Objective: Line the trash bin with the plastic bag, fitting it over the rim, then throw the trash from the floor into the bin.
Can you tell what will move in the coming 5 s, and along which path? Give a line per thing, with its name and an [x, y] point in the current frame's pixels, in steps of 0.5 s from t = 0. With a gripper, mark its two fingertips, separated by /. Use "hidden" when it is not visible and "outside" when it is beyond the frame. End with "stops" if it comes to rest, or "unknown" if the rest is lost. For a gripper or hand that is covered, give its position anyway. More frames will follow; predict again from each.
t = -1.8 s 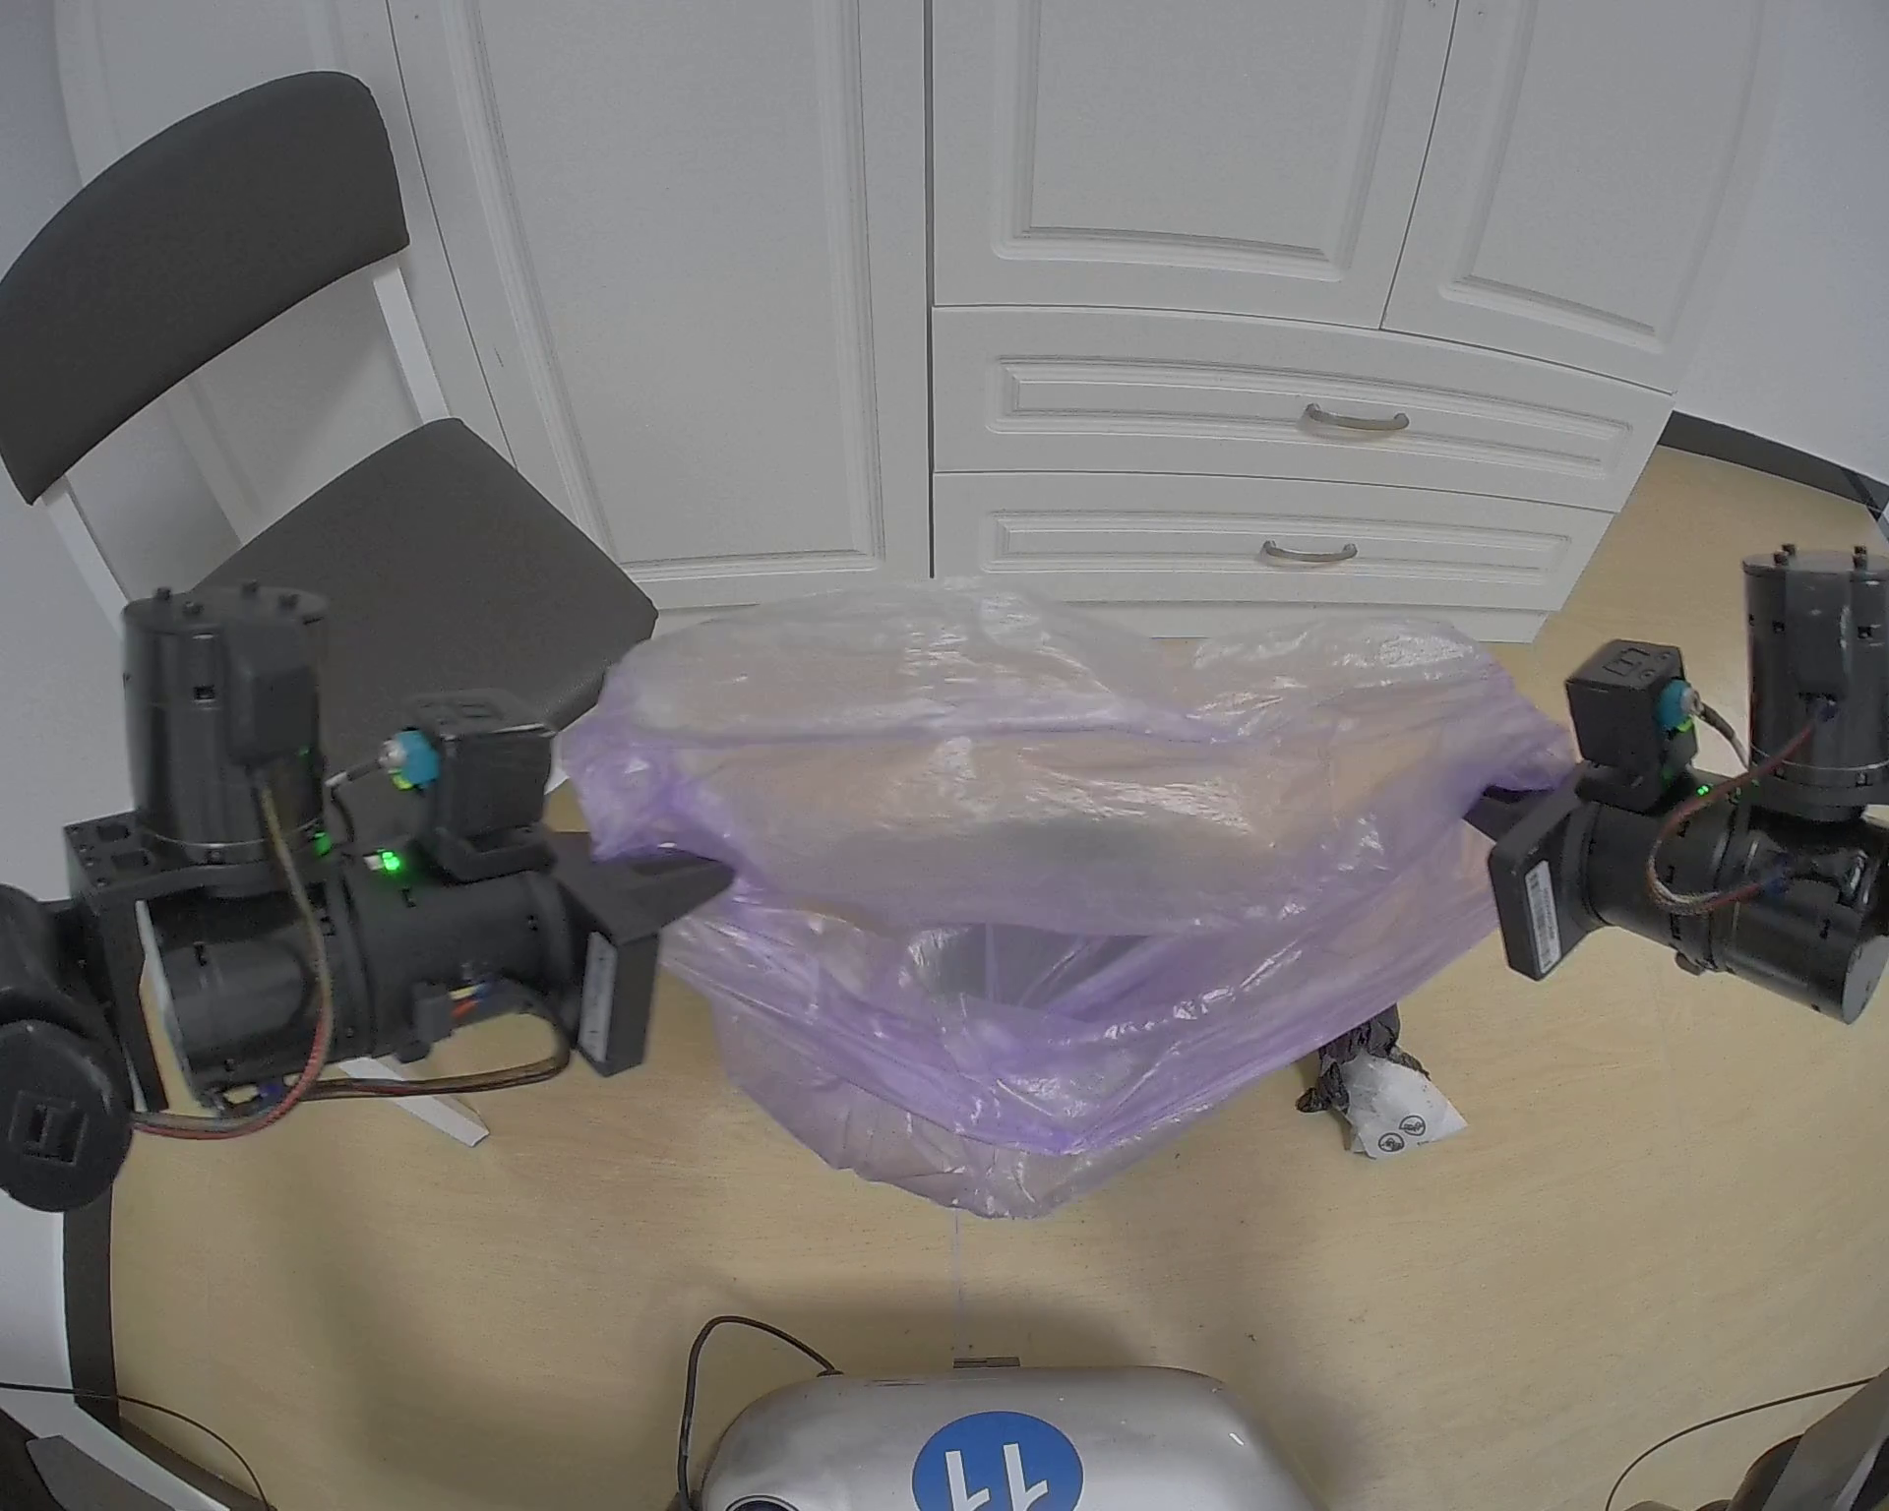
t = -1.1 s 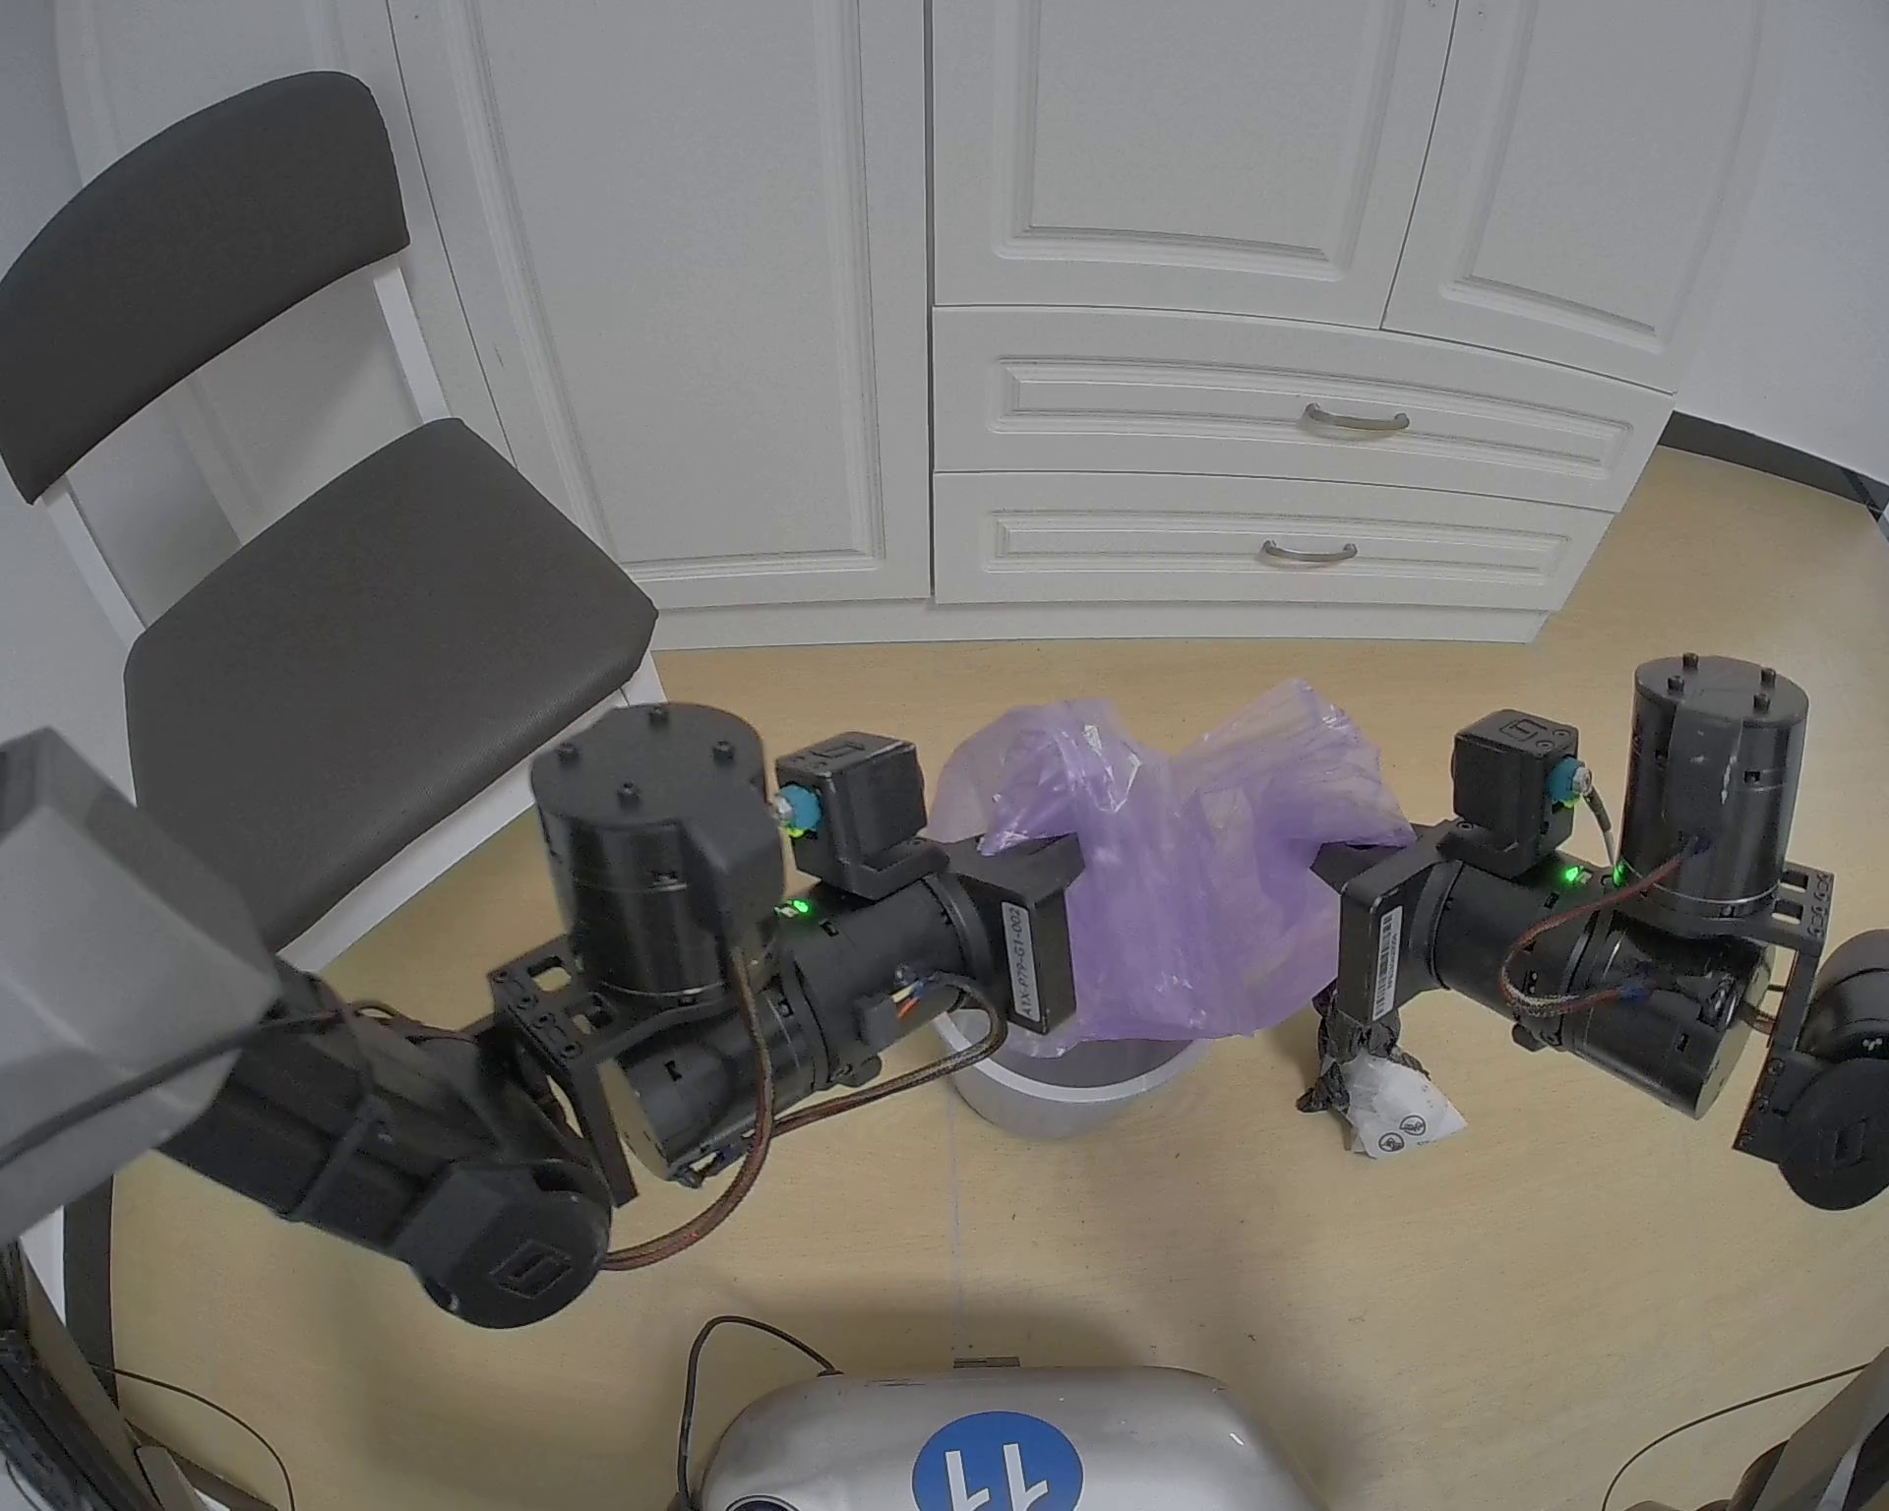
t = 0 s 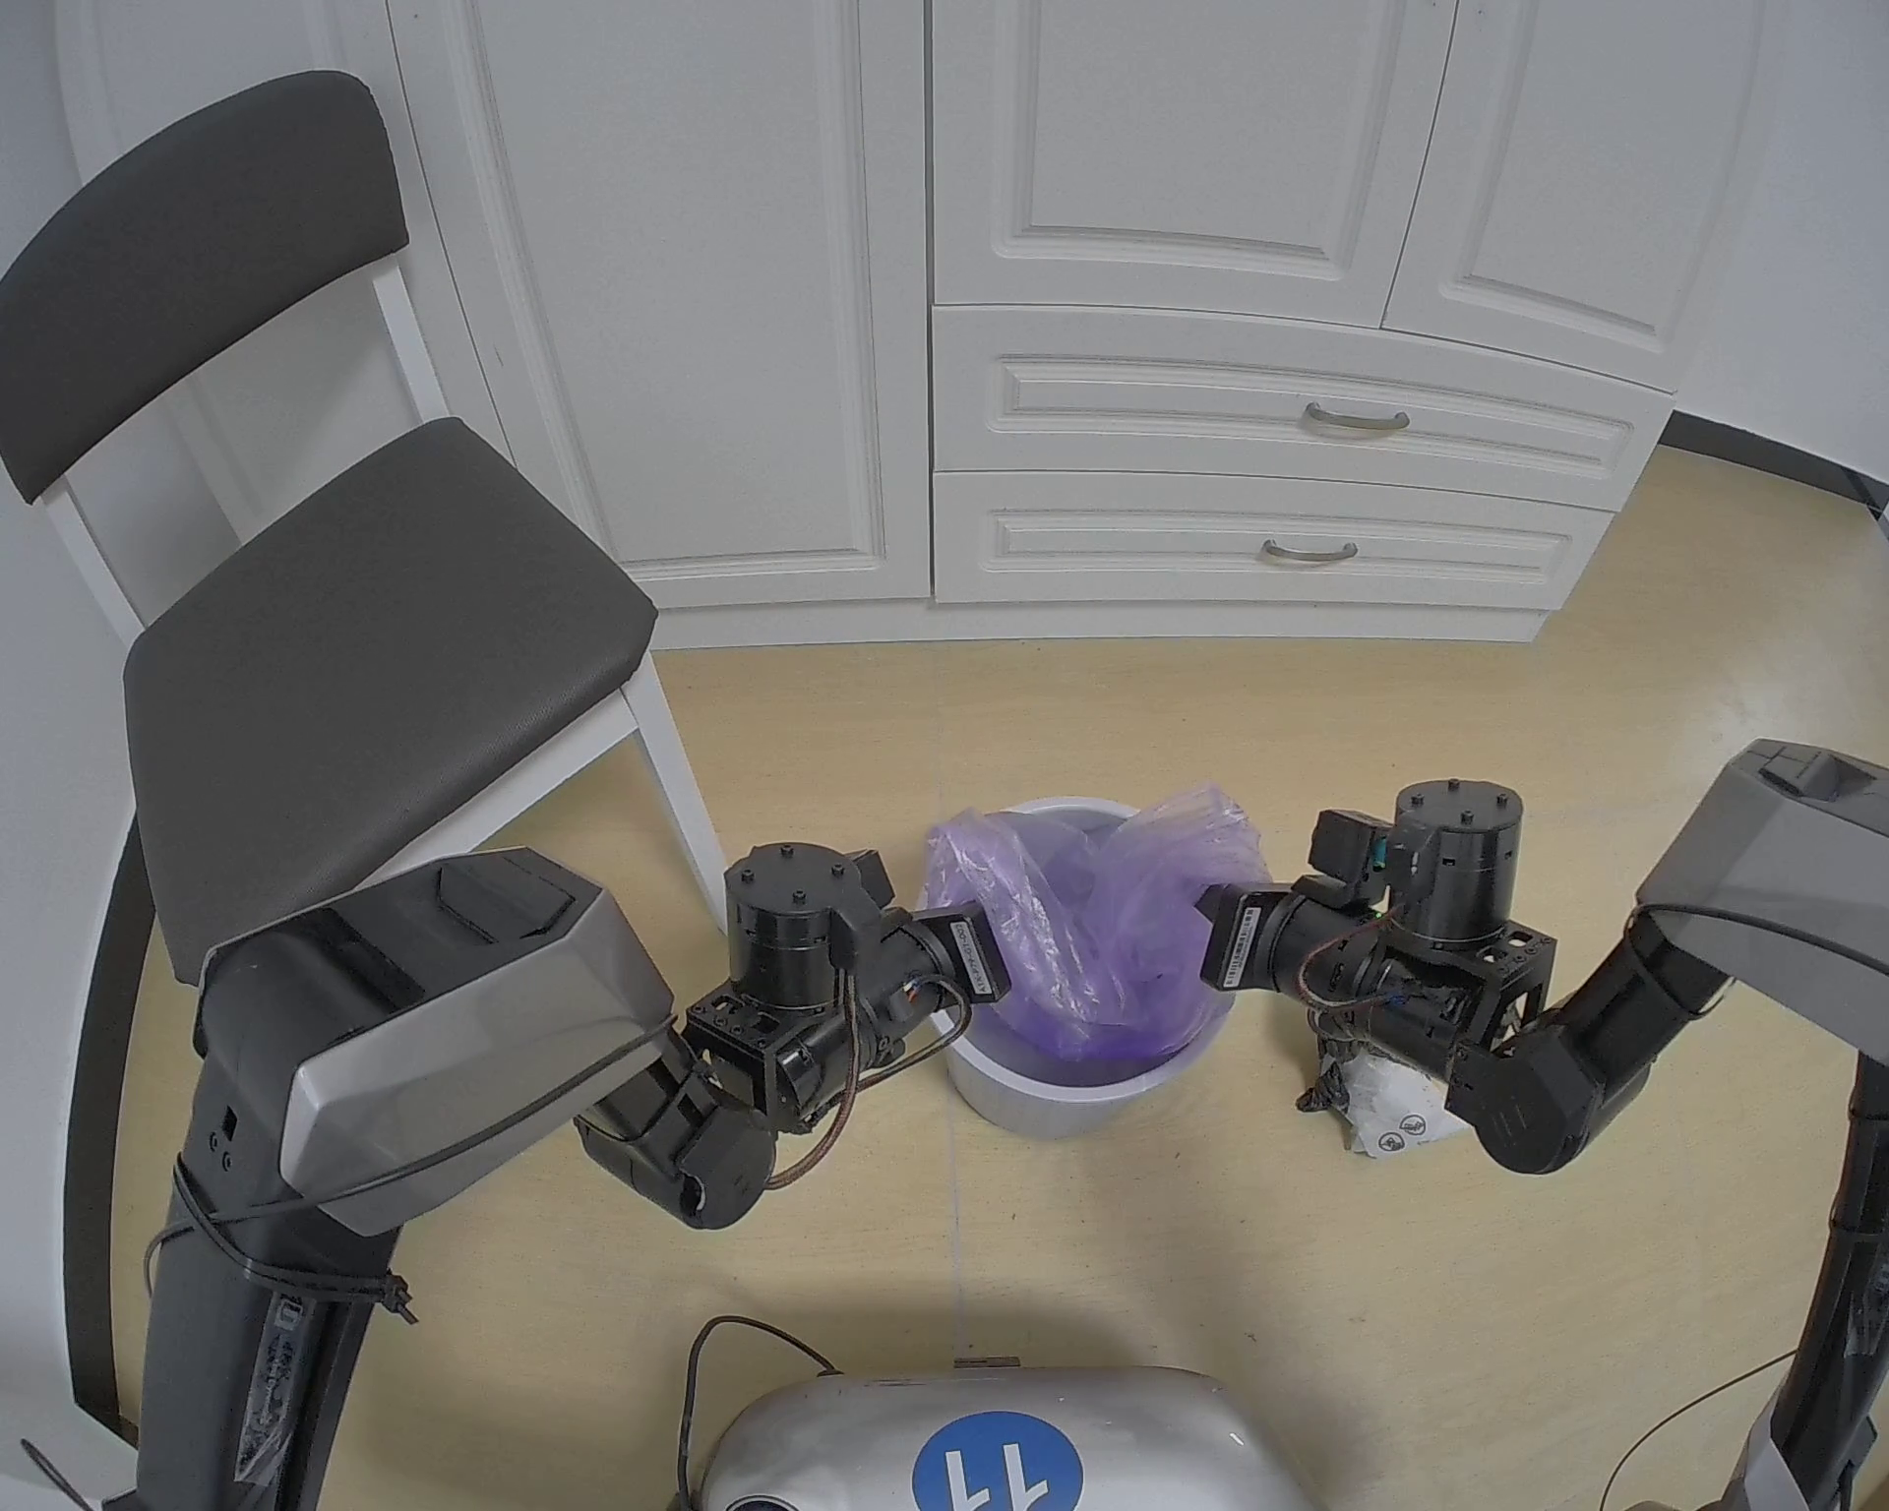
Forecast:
purple plastic bag: [1095, 933] [1071, 953] [1054, 953] [1059, 961] [1066, 968] [1066, 971] [1071, 965] [1074, 960] [1077, 954] stops
robot's left gripper: [989, 904]/[996, 903] [964, 913]/[970, 912] [960, 896]/[967, 894] [976, 918]/[982, 916] [997, 946]/[1003, 945] [994, 955]/[1000, 954] [977, 925]/[983, 924] [972, 925]/[979, 923] [958, 922]/[965, 920] [957, 913]/[965, 913] [943, 891]/[951, 891]
robot's right gripper: [1189, 885]/[1195, 885] [1139, 932]/[1144, 933] [1070, 959]/[1076, 961] [1113, 957]/[1118, 959] [1116, 963]/[1121, 965] [1117, 973]/[1122, 975] [1136, 942]/[1141, 944] [1155, 925]/[1160, 927] [1169, 927]/[1175, 928] [1186, 916]/[1192, 916] [1197, 916]/[1203, 916]

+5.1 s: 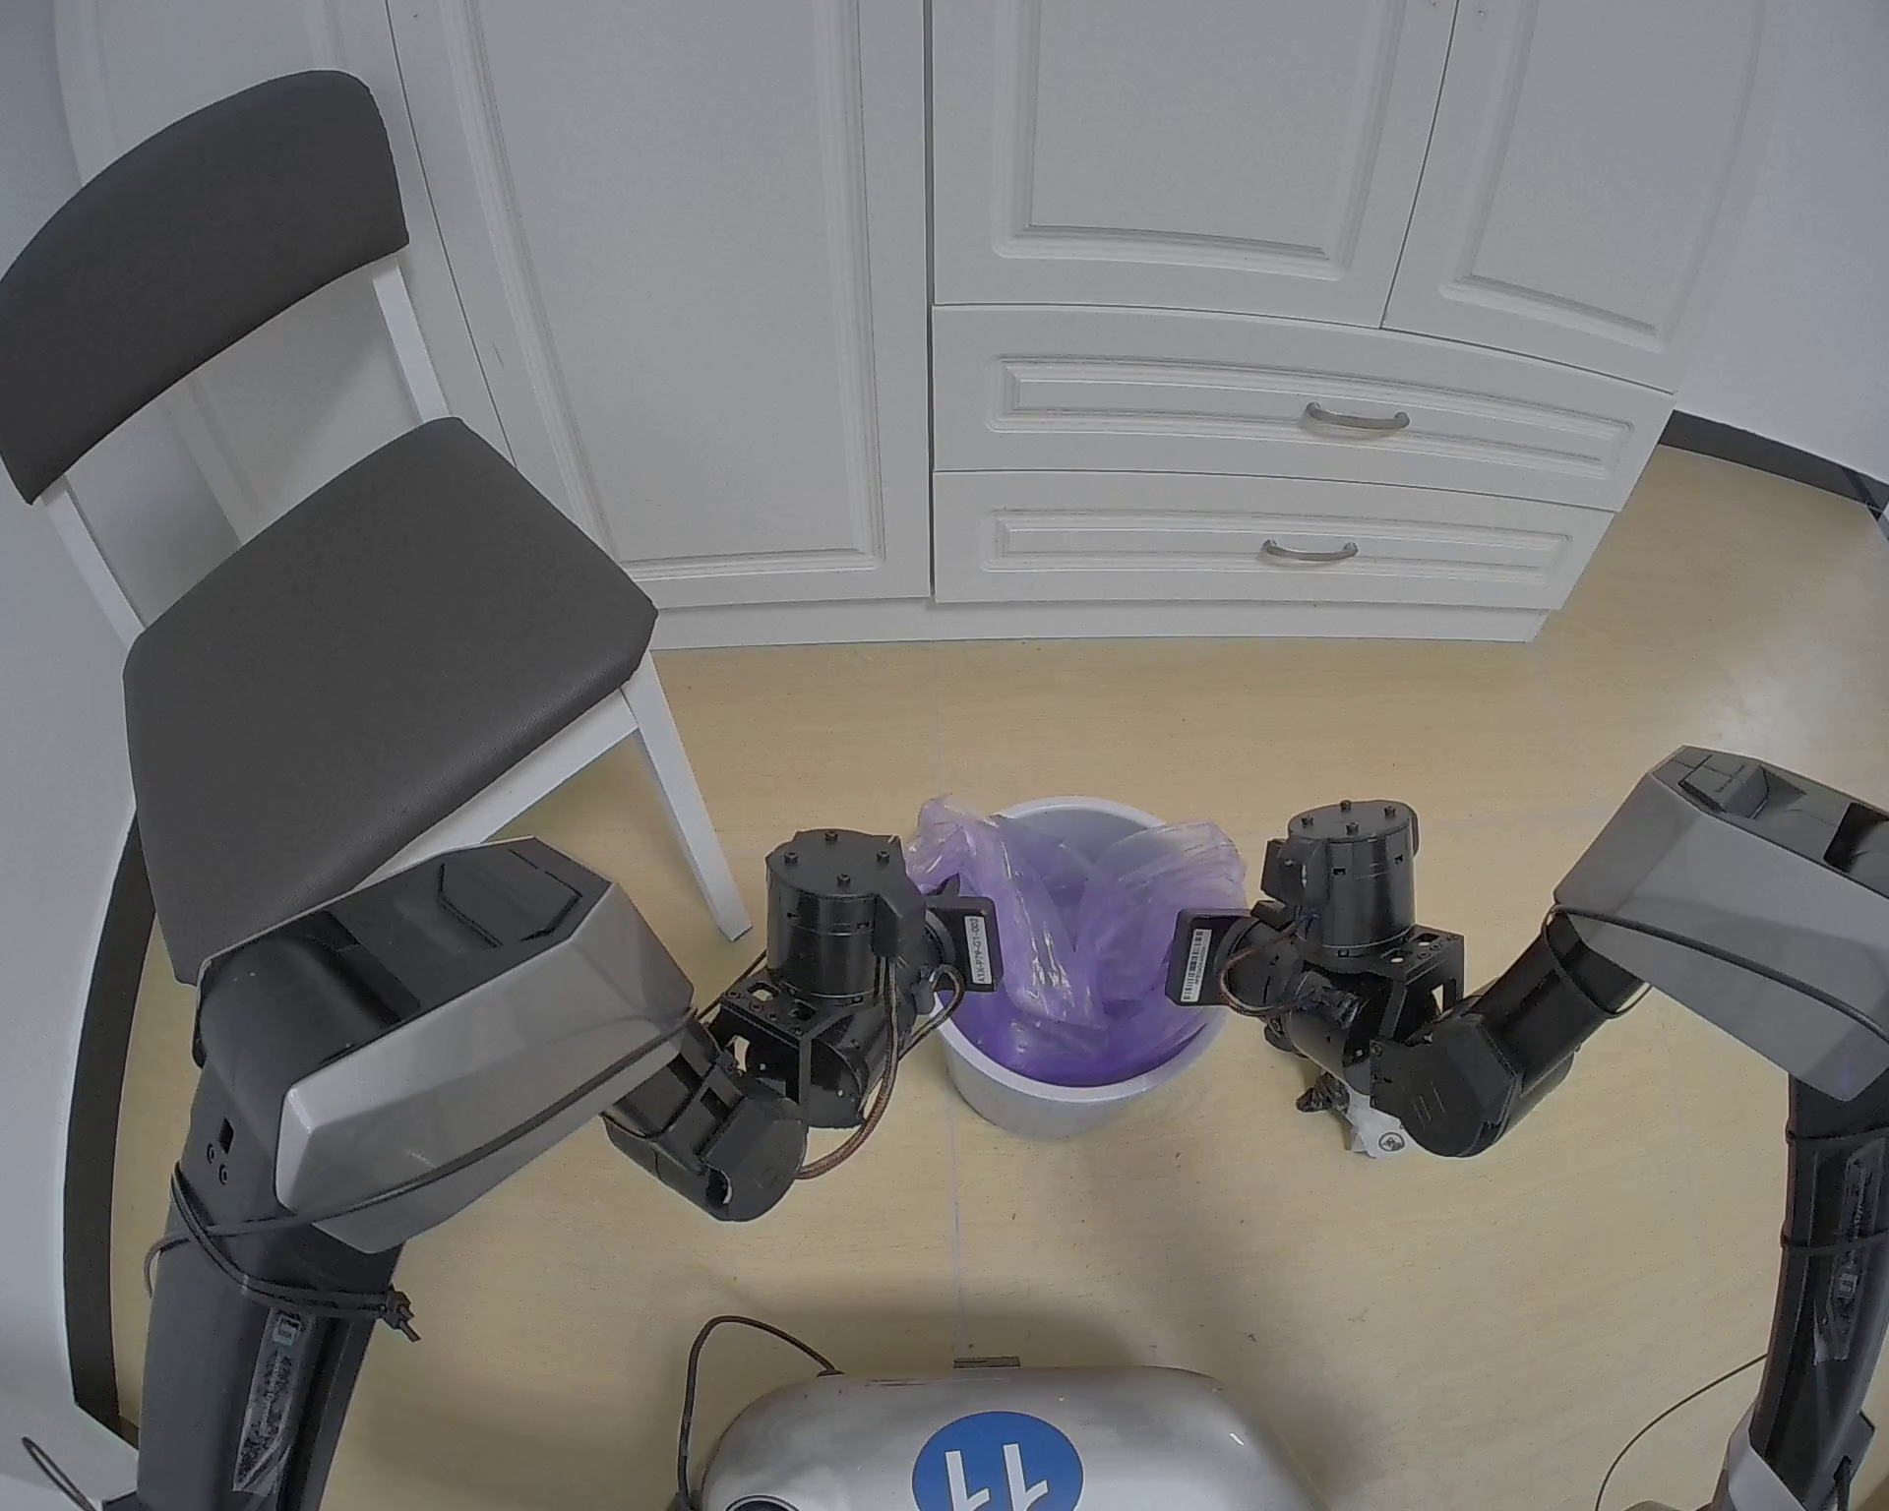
purple plastic bag: [1077, 941] [1074, 947] [1077, 950] [1080, 930] [1079, 938] [1078, 947] [1073, 966] [1066, 992] [1060, 1018] [1068, 1032] [1070, 1005]
robot's left gripper: [942, 882]/[950, 882] [935, 896]/[943, 897] [916, 897]/[923, 898] [863, 870]/[870, 870] [820, 860]/[827, 860] [804, 874]/[811, 874] [794, 923]/[800, 924] [784, 971]/[790, 973] [775, 1034]/[781, 1036] [802, 1029]/[808, 1031] [831, 933]/[837, 933]
robot's right gripper: [1196, 917]/[1203, 917] [1199, 921]/[1205, 921] [1228, 948]/[1234, 948] [1308, 922]/[1314, 922] [1344, 946]/[1349, 946] [1356, 989]/[1361, 988] [1371, 1009]/[1375, 1007] [1373, 1055]/[1377, 1053] [1351, 1064]/[1355, 1062] [1323, 1086]/[1328, 1084] [1302, 1019]/[1306, 1018]

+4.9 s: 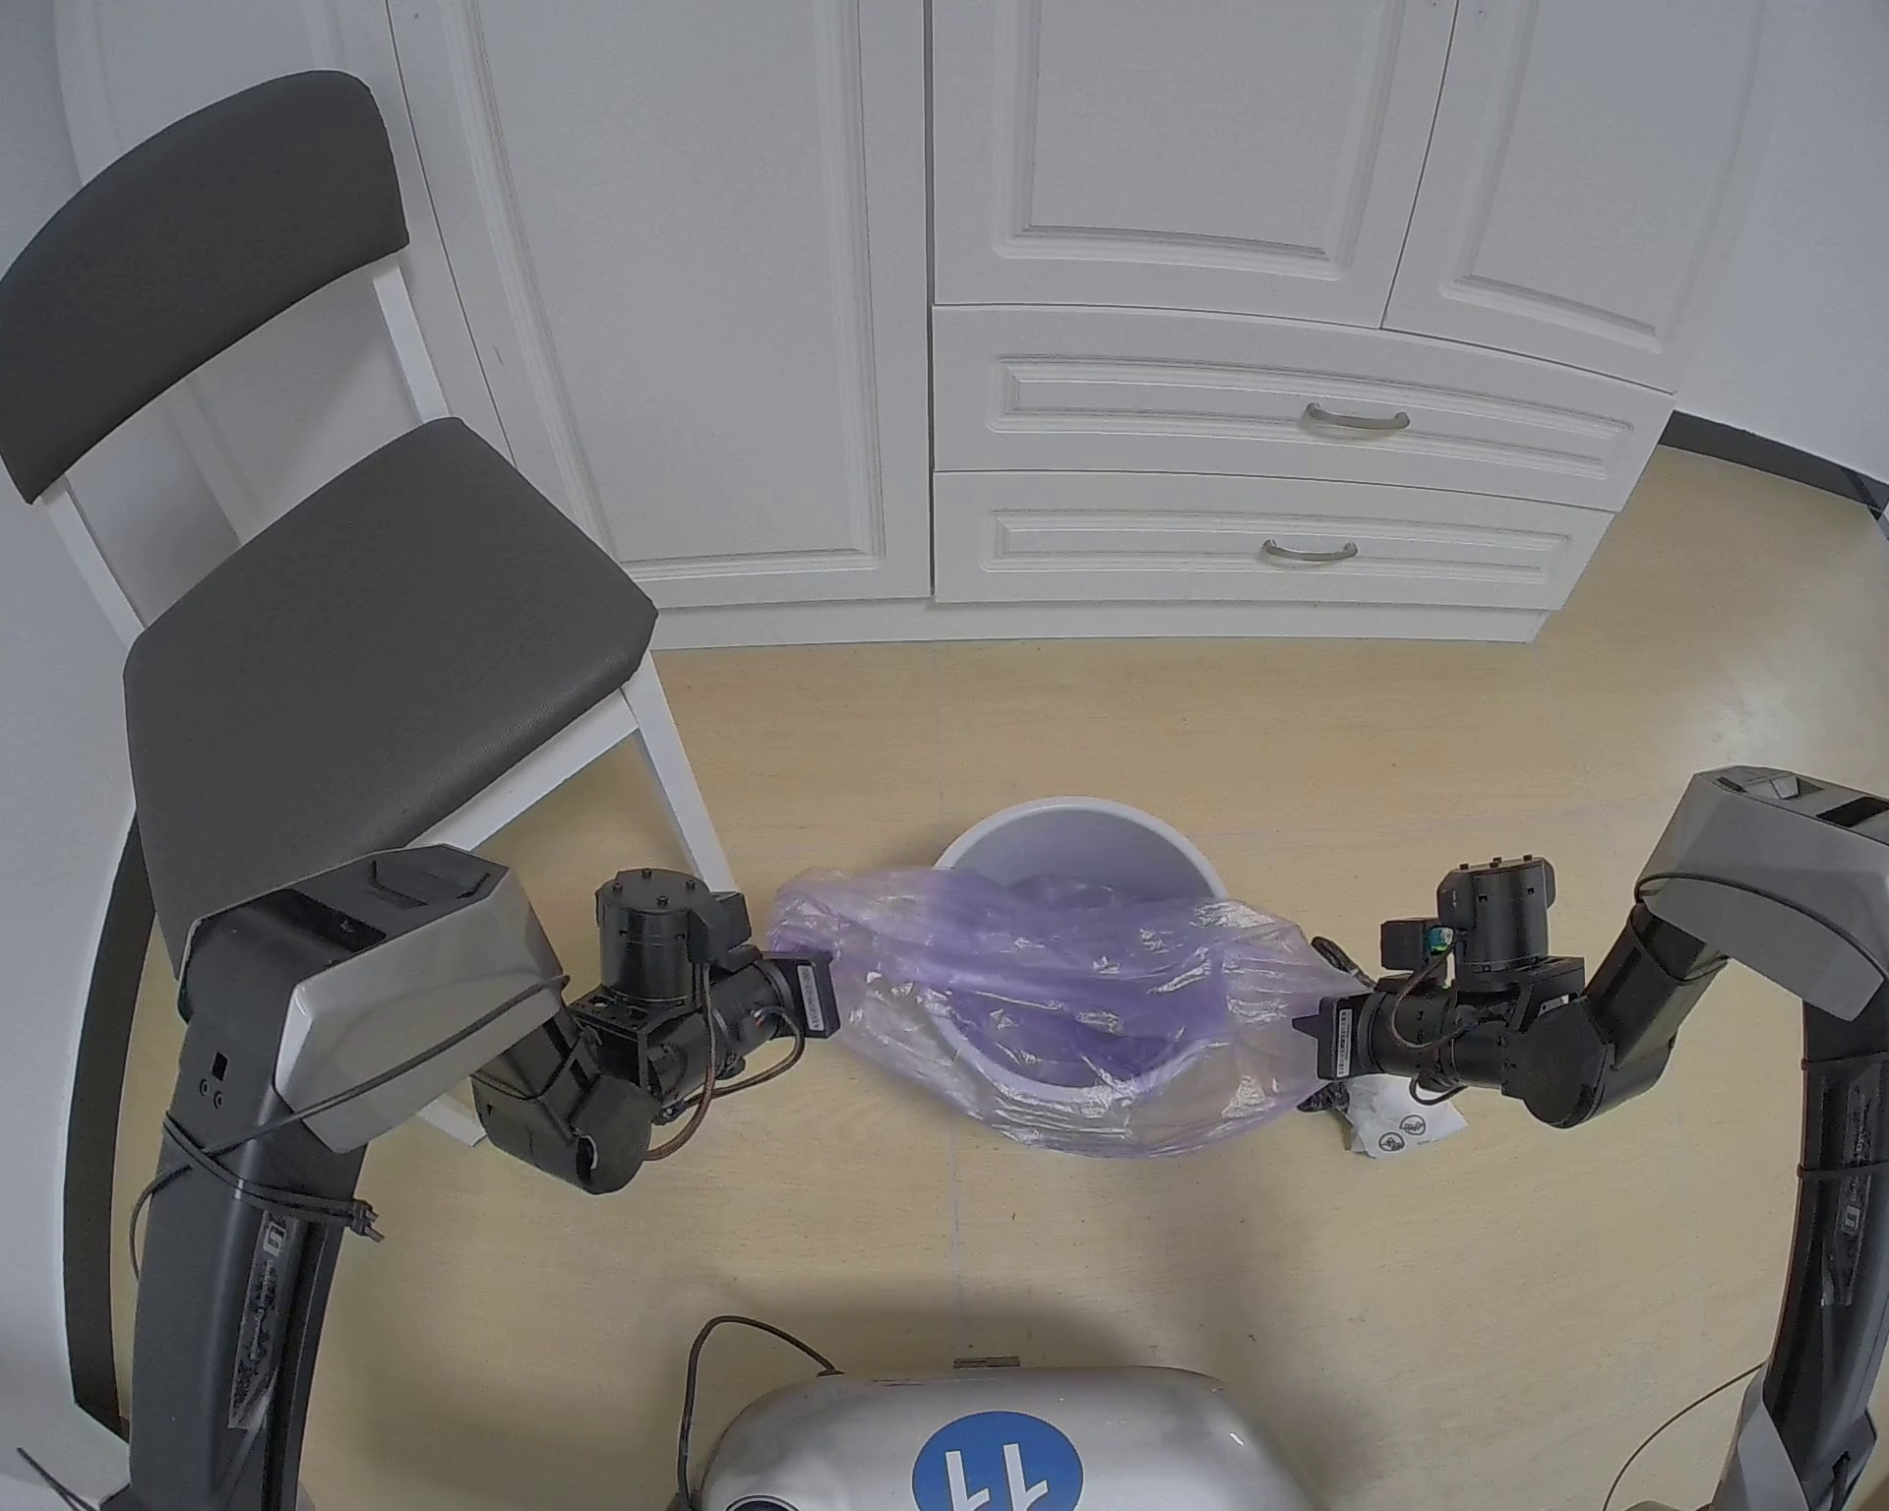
robot's left gripper: [821, 958]/[827, 958] [855, 927]/[862, 927] [844, 940]/[850, 939] stops
robot's right gripper: [1299, 1021]/[1304, 1020] [1312, 1021]/[1317, 1020] [1321, 1041]/[1327, 1041] [1319, 1045]/[1324, 1045] [1319, 1047]/[1324, 1047] [1297, 1053]/[1345, 1049] [1300, 1057]/[1394, 1041] [1327, 1084]/[1386, 1067] [1372, 1075]/[1407, 1055] [1357, 1044]/[1391, 1028] [1311, 951]/[1384, 936]

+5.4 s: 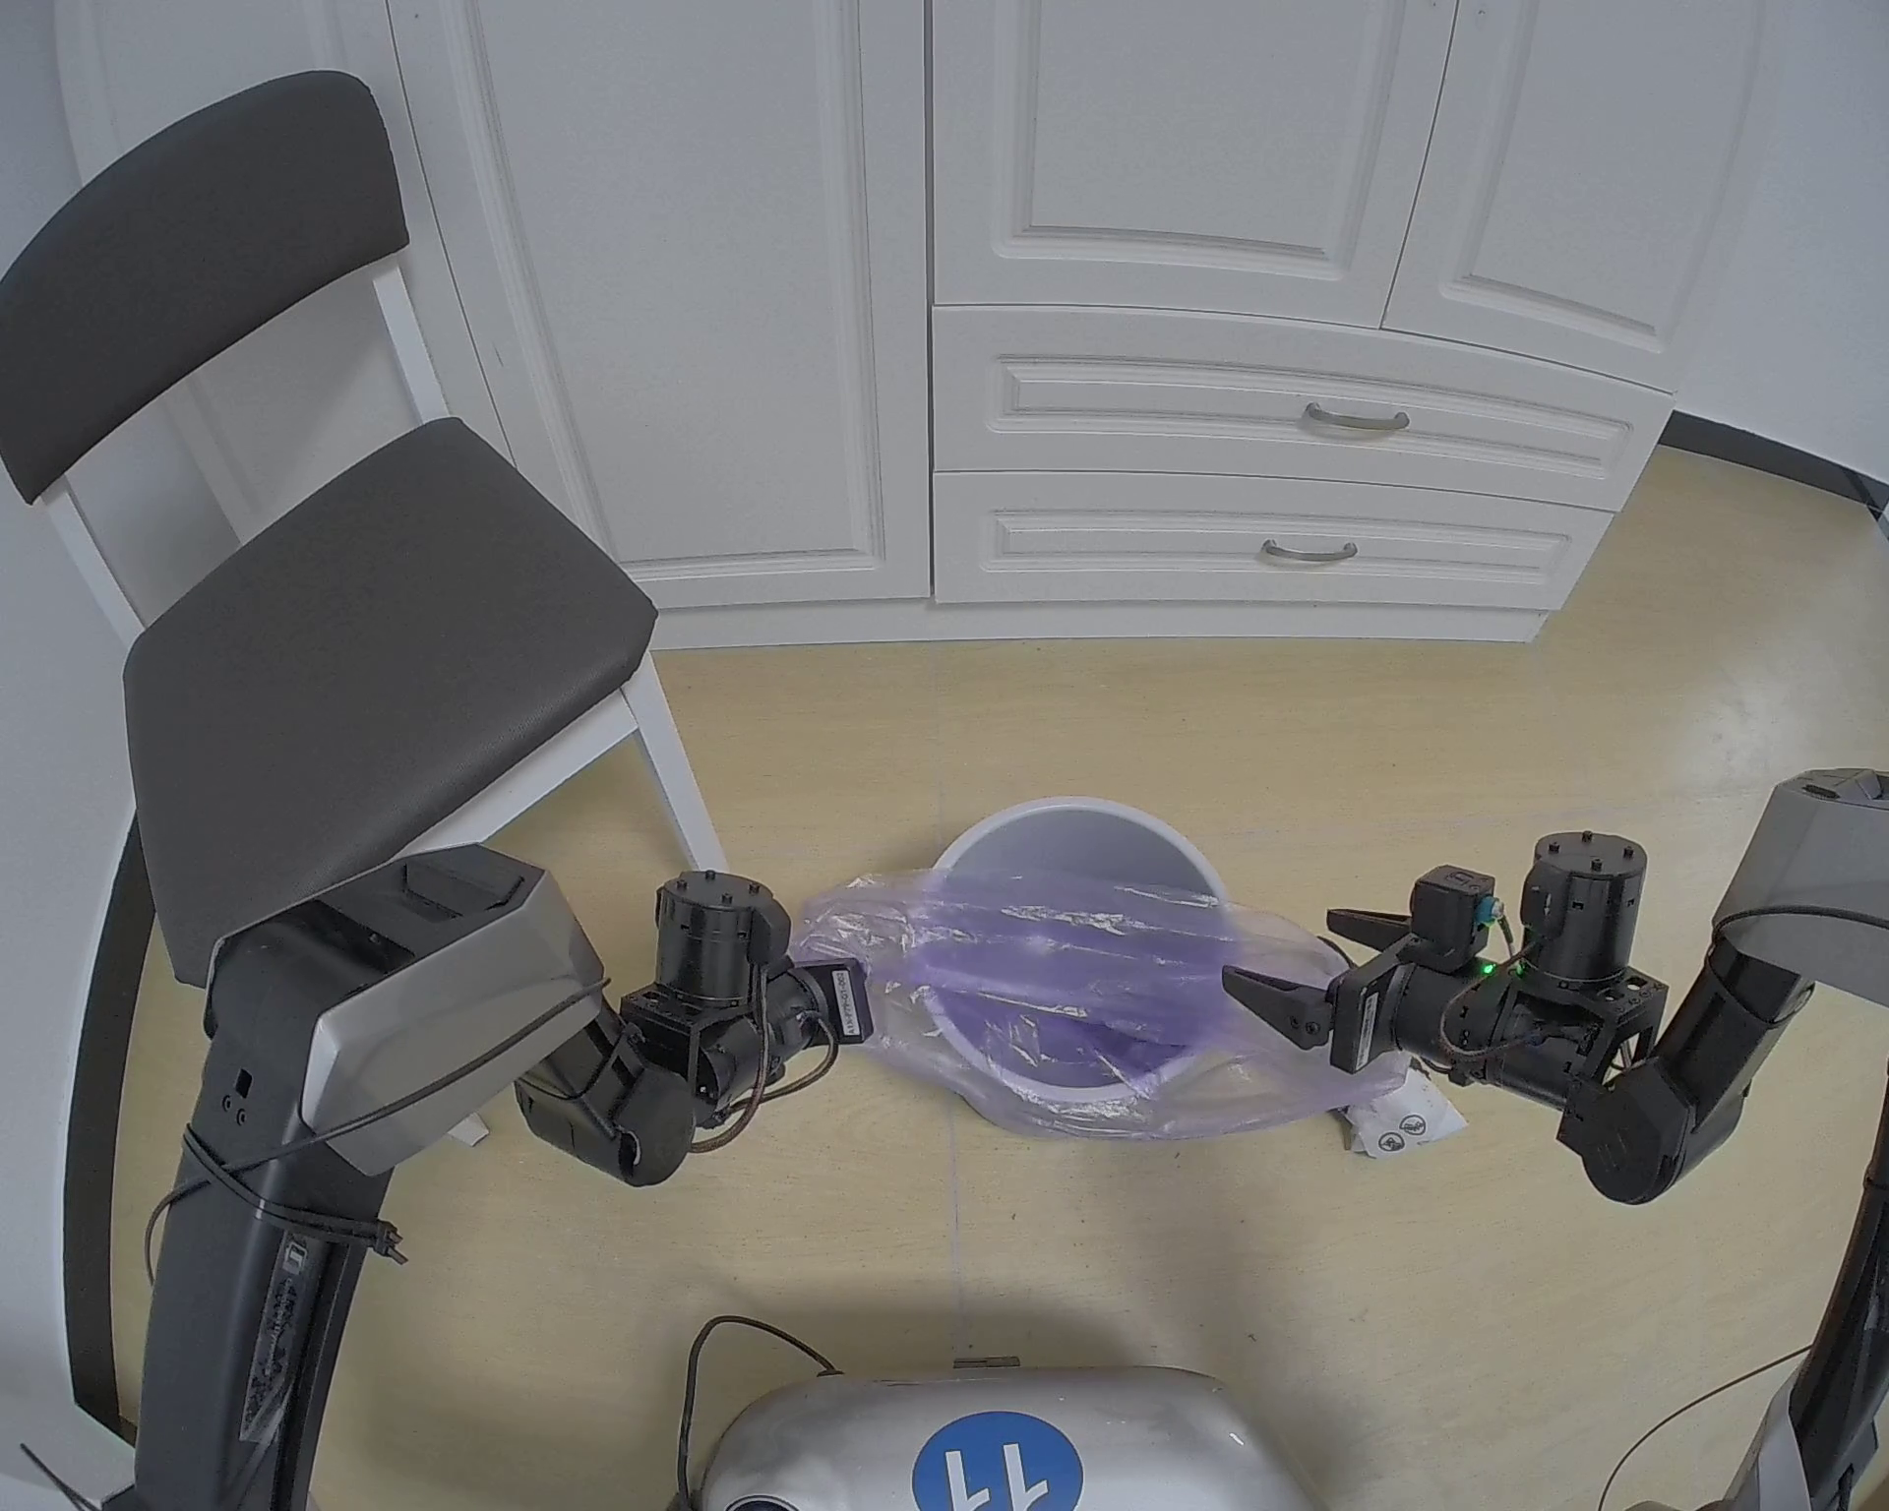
purple plastic bag: [1092, 1003] [1085, 1003] [1079, 1003] [1075, 1003] [1067, 977] [1066, 963] [1066, 952] [1077, 946] [1092, 944] [1088, 937] [1085, 930]
robot's left gripper: [823, 976]/[860, 974] [763, 1026]/[887, 1044] [755, 996]/[882, 1018] [753, 983]/[882, 1004] [751, 969]/[881, 989] [755, 943]/[886, 961] [772, 944]/[903, 963] [813, 941]/[947, 950] [816, 946]/[949, 936] [802, 891]/[926, 853] [802, 877]/[919, 830]
robot's right gripper: [1232, 976]/[1332, 921] [1208, 1007]/[1314, 940] [1178, 1040]/[1287, 966] [1216, 1010]/[1221, 1006] [1208, 877]/[1213, 876] [1180, 753]/[1185, 755] [1133, 756]/[1232, 801] [1152, 756]/[1260, 786] [1213, 810]/[1324, 815] [1230, 856]/[1335, 857] [1245, 851]/[1344, 862]

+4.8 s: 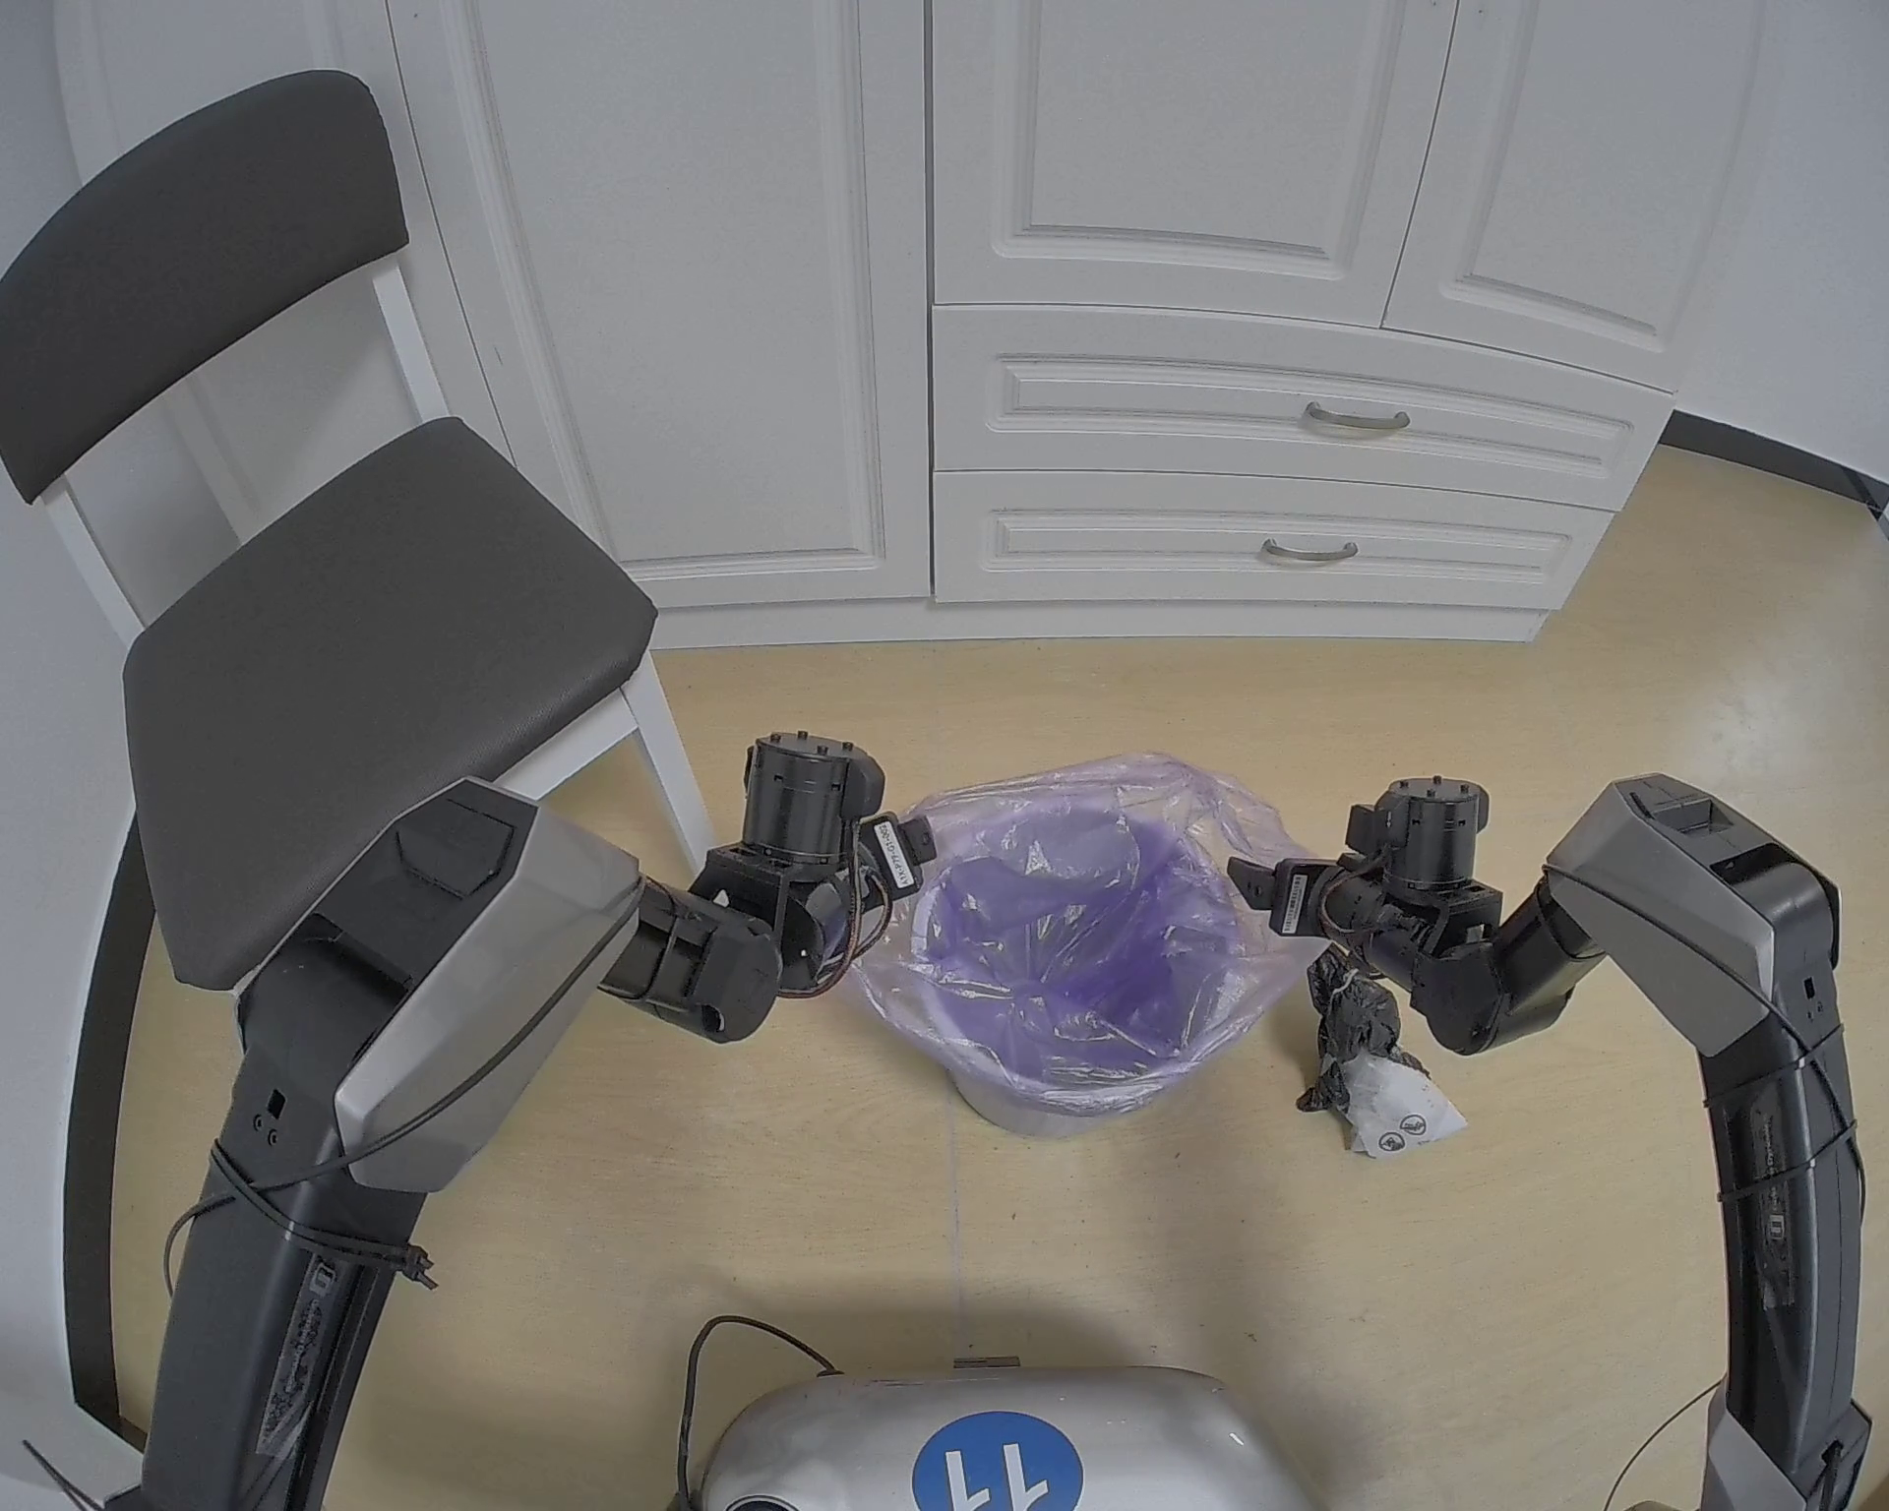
purple plastic bag: [1086, 933] [1083, 927] [1080, 961] [1072, 972] [1065, 981] [1056, 992] stops
robot's left gripper: [799, 878]/[918, 833] [799, 860]/[913, 811] [787, 909]/[901, 871] [763, 899]/[879, 860] [748, 894]/[879, 865] [885, 982]/[1032, 978] [858, 963]/[1005, 987] [839, 985]/[975, 1020] [742, 1023]/[883, 1056] [715, 1039]/[854, 1056] [734, 1013]/[863, 1017]
robot's right gripper: [1241, 864]/[1343, 867] [1237, 821]/[1327, 852] [1236, 887]/[1327, 918] [1239, 907]/[1335, 931] [1229, 997]/[1334, 992] [1196, 1065]/[1304, 1043] [1180, 1093]/[1289, 1060] [1171, 1109]/[1279, 1071] [1181, 1113]/[1289, 1072] [1199, 1108]/[1306, 1065] [1220, 1100]/[1325, 1056]

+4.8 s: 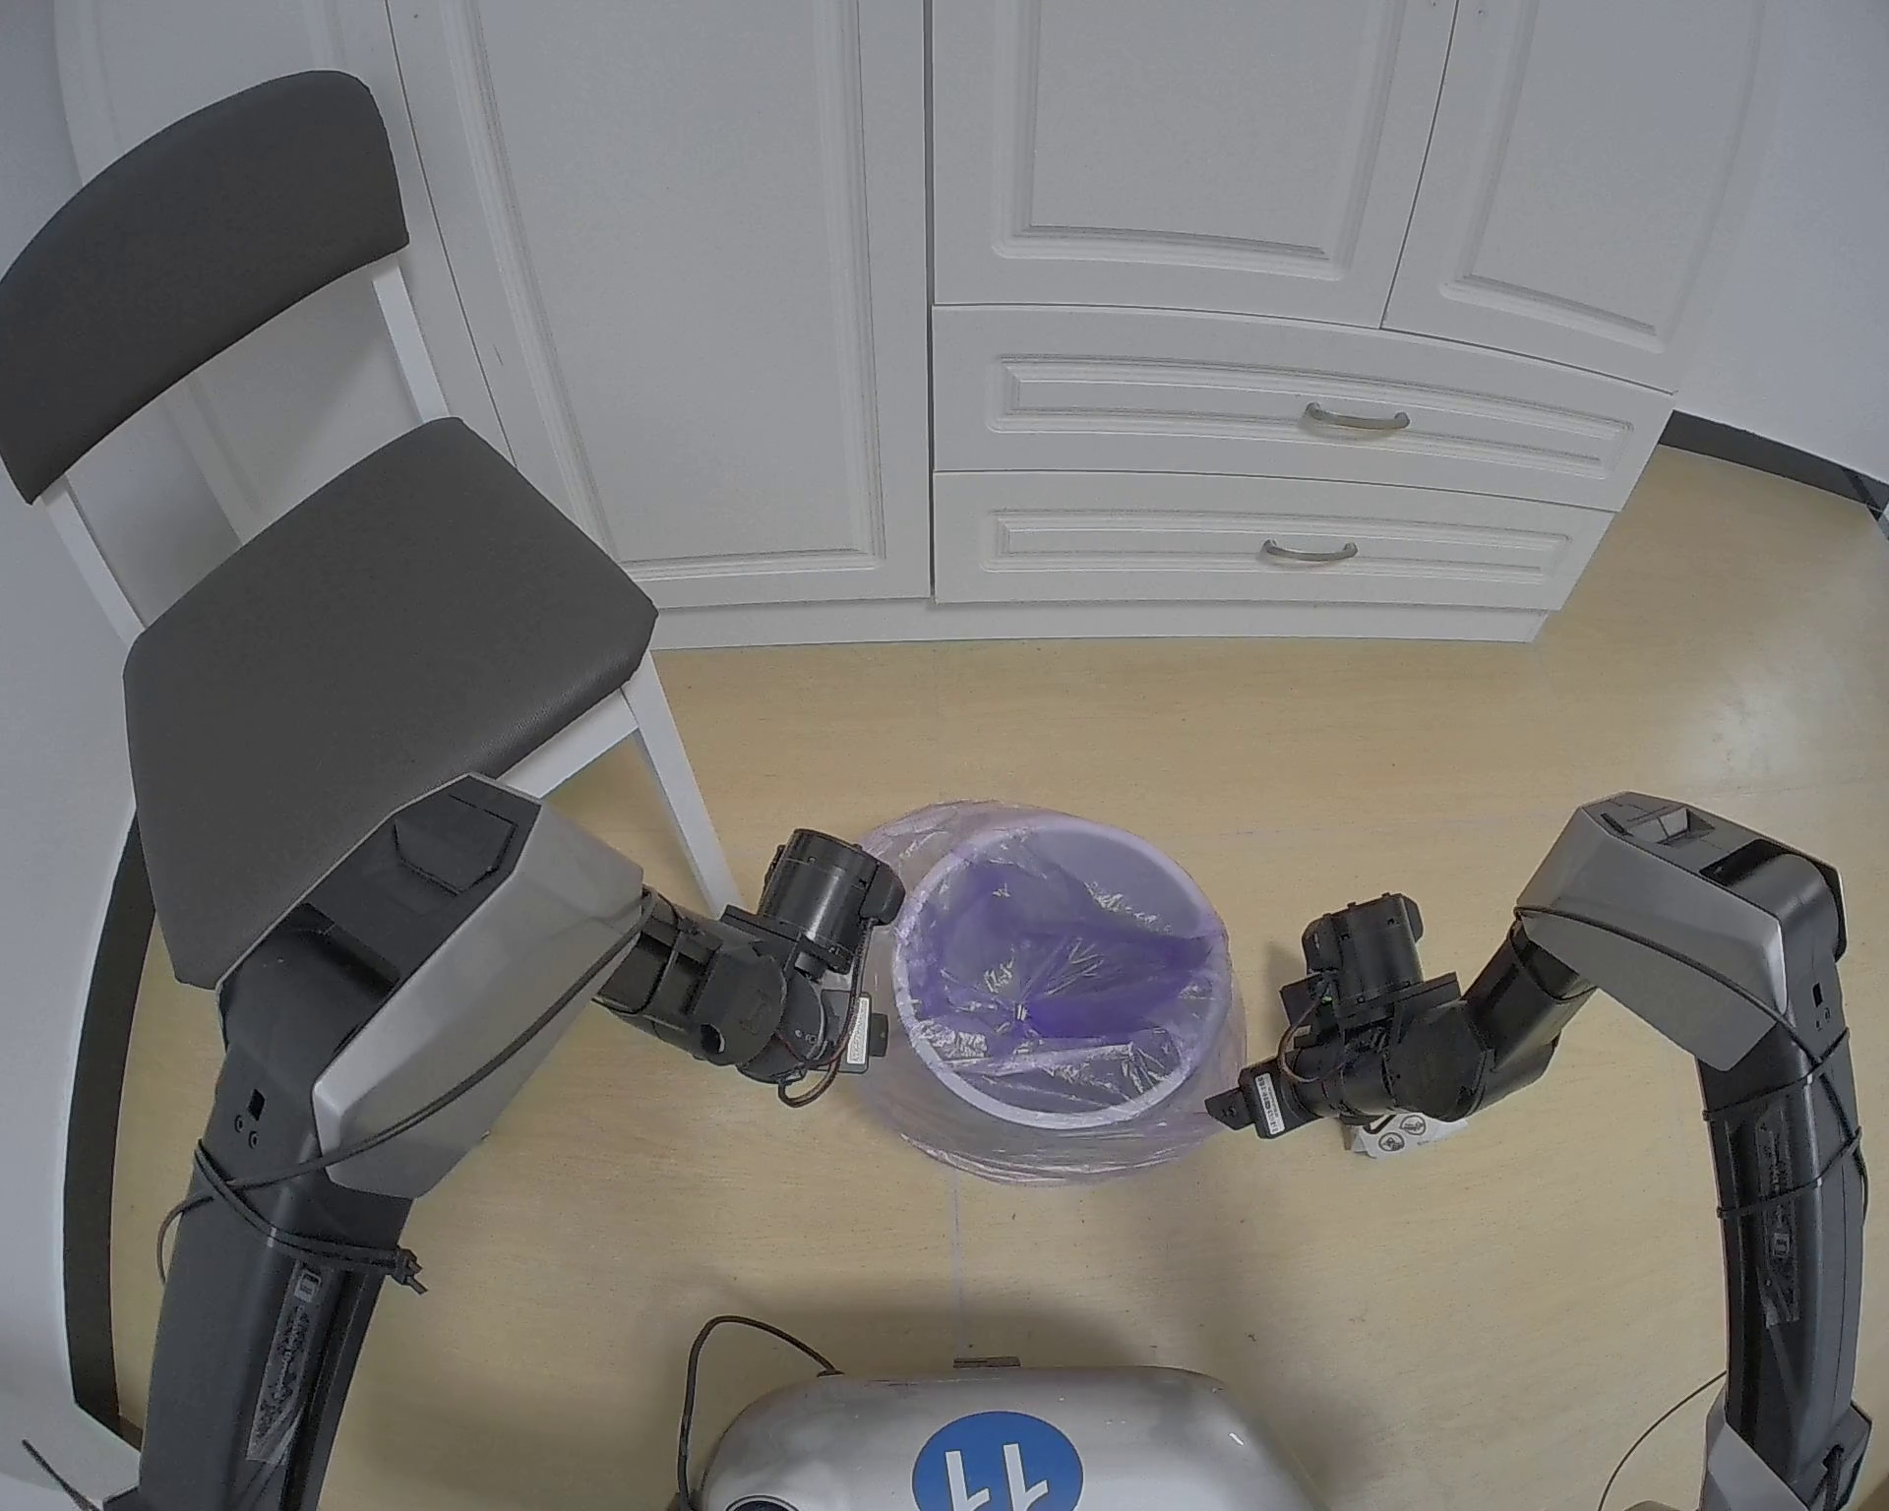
robot's left gripper: [724, 1031]/[857, 1043] [726, 1017]/[852, 1010] [739, 1041]/[870, 1034] [735, 1028]/[868, 1020] [732, 1029]/[869, 1022] [729, 1035]/[871, 1031] [726, 1029]/[879, 1028] [713, 1017]/[870, 1014] [703, 1006]/[865, 1001] [705, 994]/[867, 987] [733, 935]/[890, 917]
robot's right gripper: [1217, 1105]/[1321, 1059] [1221, 1097]/[1326, 1054] [1205, 1060]/[1310, 1020] [1209, 996]/[1312, 972] [1213, 1018]/[1313, 1009] [1240, 1052]/[1340, 1032] [1279, 1006]/[1380, 984] [1315, 974]/[1417, 949] [1353, 943]/[1456, 917] [1402, 942]/[1508, 916] [1441, 915]/[1552, 904]

